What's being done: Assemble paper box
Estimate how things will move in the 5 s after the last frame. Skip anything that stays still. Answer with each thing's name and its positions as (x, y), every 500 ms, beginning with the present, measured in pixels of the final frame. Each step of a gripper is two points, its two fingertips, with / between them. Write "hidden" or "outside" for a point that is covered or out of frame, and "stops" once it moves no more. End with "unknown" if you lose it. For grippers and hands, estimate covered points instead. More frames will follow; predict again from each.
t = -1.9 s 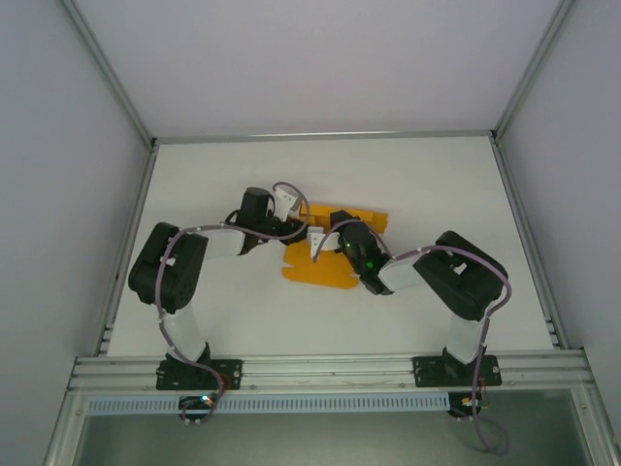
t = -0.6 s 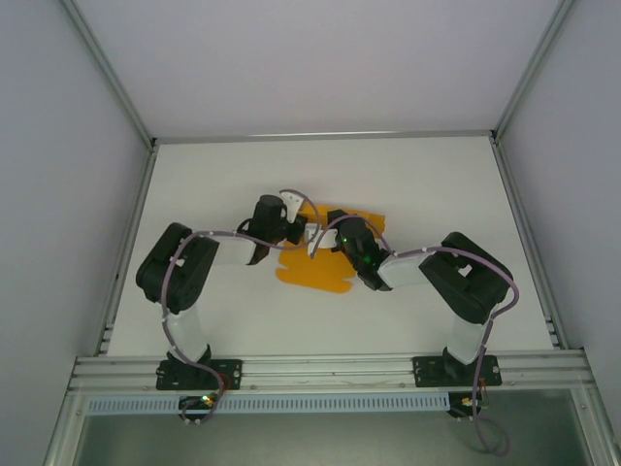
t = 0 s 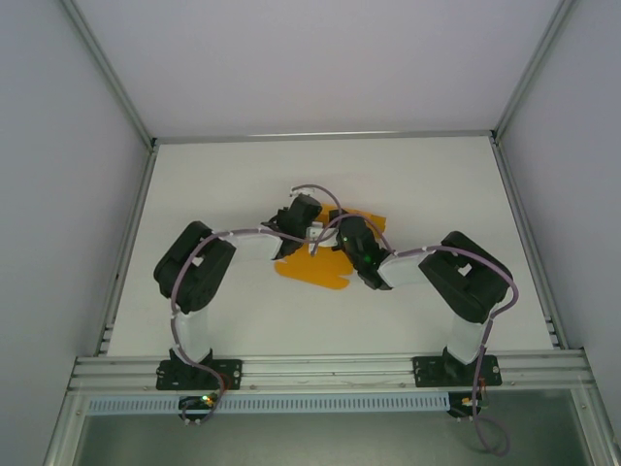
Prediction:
orange paper box: (328, 243) (323, 248) (324, 247) (326, 246) (327, 246) (326, 244) (323, 239) (314, 243) (314, 246) (314, 249) (311, 239)
robot's left gripper: (294, 209)/(304, 211) (296, 217)/(297, 218) (296, 217)/(297, 217) (274, 226)/(304, 229) (283, 214)/(301, 217) (301, 212)/(307, 214) (300, 210)/(301, 210) (288, 212)/(289, 212) (292, 222)/(292, 222) (294, 222)/(295, 222) (289, 216)/(289, 216)
robot's right gripper: (332, 212)/(332, 212) (328, 214)/(328, 214) (329, 212)/(329, 212) (332, 212)/(332, 212) (333, 212)/(333, 212) (333, 211)/(333, 211) (328, 214)/(343, 187) (369, 193)/(409, 177) (358, 225)/(392, 209) (341, 218)/(374, 204) (351, 217)/(386, 204)

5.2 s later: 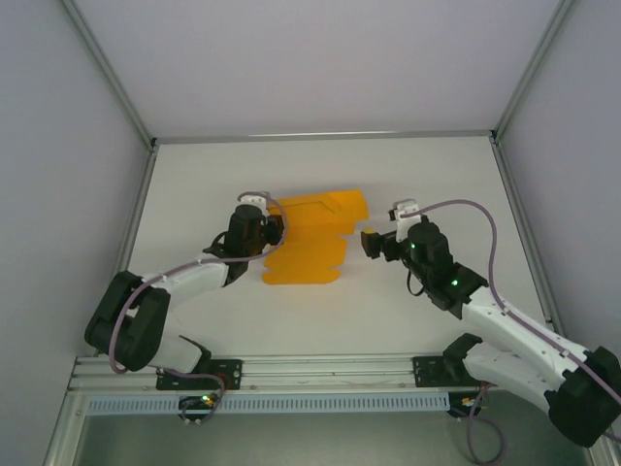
orange paper box: (310, 235) (312, 242) (311, 244) (309, 247) (308, 249) (305, 250) (303, 251) (304, 249) (305, 245) (307, 242) (315, 237)
robot's right gripper: (369, 228)/(405, 217) (362, 235)/(395, 225) (345, 233)/(377, 220) (343, 231)/(374, 213) (369, 229)/(405, 215) (391, 213)/(426, 209) (345, 244)/(364, 230) (329, 240)/(346, 228) (325, 234)/(342, 223) (328, 227)/(343, 219) (348, 213)/(352, 212)

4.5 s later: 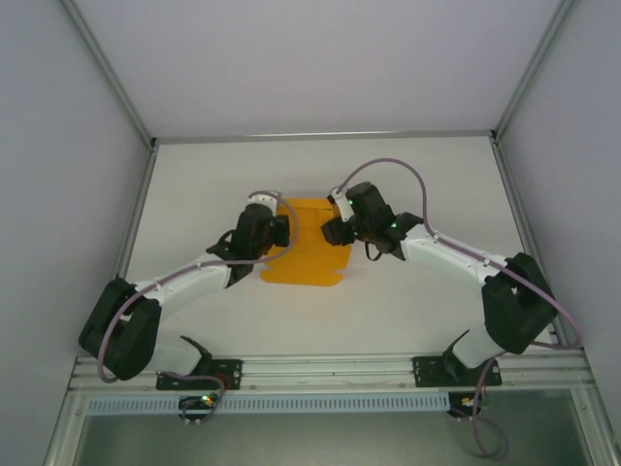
orange paper box: (307, 242) (315, 236) (324, 231) (326, 230) (324, 231) (322, 233) (320, 237) (319, 240) (323, 236) (331, 228) (332, 229)
robot's left gripper: (286, 215)/(286, 215) (291, 216)/(292, 216) (292, 212)/(292, 212) (295, 212)/(295, 212) (290, 210)/(290, 210) (288, 213)/(288, 213) (292, 211)/(293, 211) (291, 213)/(291, 213) (291, 213)/(291, 213) (296, 205)/(297, 205) (298, 200)/(299, 200)
robot's right gripper: (329, 227)/(343, 219) (348, 213)/(352, 212) (354, 198)/(356, 198) (353, 200)/(355, 199) (340, 213)/(369, 199) (389, 190)/(420, 182) (365, 206)/(376, 199) (342, 222)/(351, 213) (342, 213)/(350, 208) (357, 192)/(359, 192) (364, 184)/(366, 184)

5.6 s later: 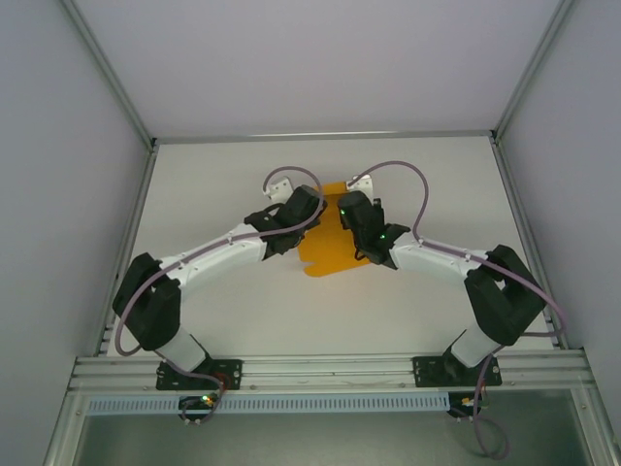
orange paper box: (334, 230) (337, 226) (330, 225) (325, 226) (326, 227) (327, 227) (334, 220) (339, 212) (342, 207) (338, 220) (335, 240)
robot's right gripper: (363, 197)/(365, 197) (369, 192)/(371, 192) (349, 200)/(370, 194) (353, 194)/(378, 182) (364, 189)/(375, 182) (343, 206)/(349, 198) (343, 191)/(350, 188) (350, 174)/(351, 173) (350, 170)/(351, 169) (345, 198)/(361, 190) (345, 192)/(375, 171)

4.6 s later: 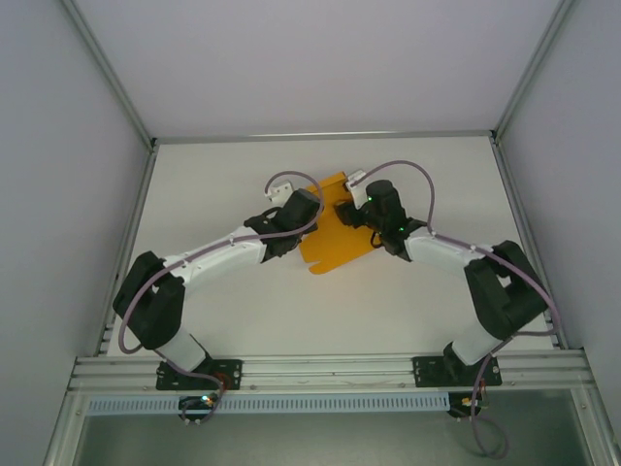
orange paper box: (337, 223) (334, 245) (322, 267) (307, 277) (315, 269) (319, 267) (319, 267) (313, 249) (311, 237) stops
robot's left gripper: (300, 212)/(300, 211) (306, 213)/(307, 213) (317, 236)/(318, 237) (309, 242)/(309, 243) (311, 221)/(323, 250) (250, 169)/(285, 183) (194, 235)/(229, 225) (194, 236)/(228, 225) (193, 231)/(226, 217) (235, 219)/(264, 223) (270, 203)/(284, 217)
robot's right gripper: (340, 201)/(358, 191) (359, 188)/(393, 172) (409, 208)/(447, 207) (411, 221)/(449, 220) (415, 227)/(453, 227) (353, 248)/(377, 226) (318, 254)/(319, 230) (317, 245)/(317, 244) (344, 250)/(348, 250) (334, 239)/(366, 234) (337, 219)/(351, 197)

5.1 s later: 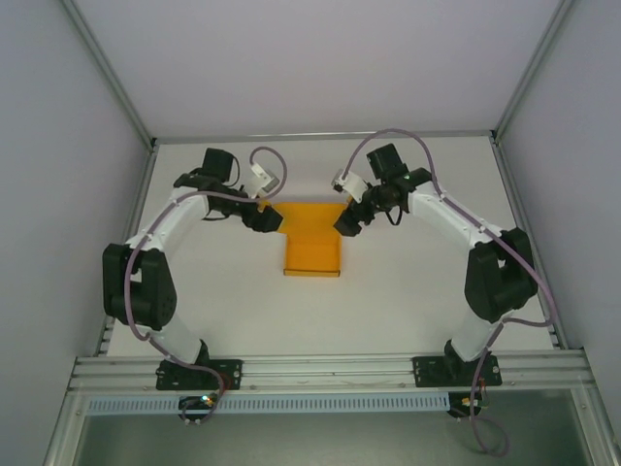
orange paper box: (312, 237) (318, 242) (318, 239) (323, 214) (327, 217) (334, 228) (335, 237) (332, 240) stops
robot's left gripper: (272, 205)/(285, 219) (287, 218)/(291, 225) (288, 218)/(288, 218) (295, 195)/(295, 195) (303, 198)/(303, 198) (305, 221)/(314, 221) (285, 226)/(319, 228) (271, 223)/(302, 214) (308, 226)/(323, 222) stops
robot's right gripper: (337, 225)/(350, 202) (346, 226)/(350, 219) (351, 221)/(351, 221) (354, 193)/(355, 193) (356, 198)/(357, 198) (364, 215)/(365, 215) (367, 228)/(367, 228) (362, 238)/(362, 238) (359, 250)/(363, 249) (367, 267)/(393, 261) (361, 244)/(393, 246)

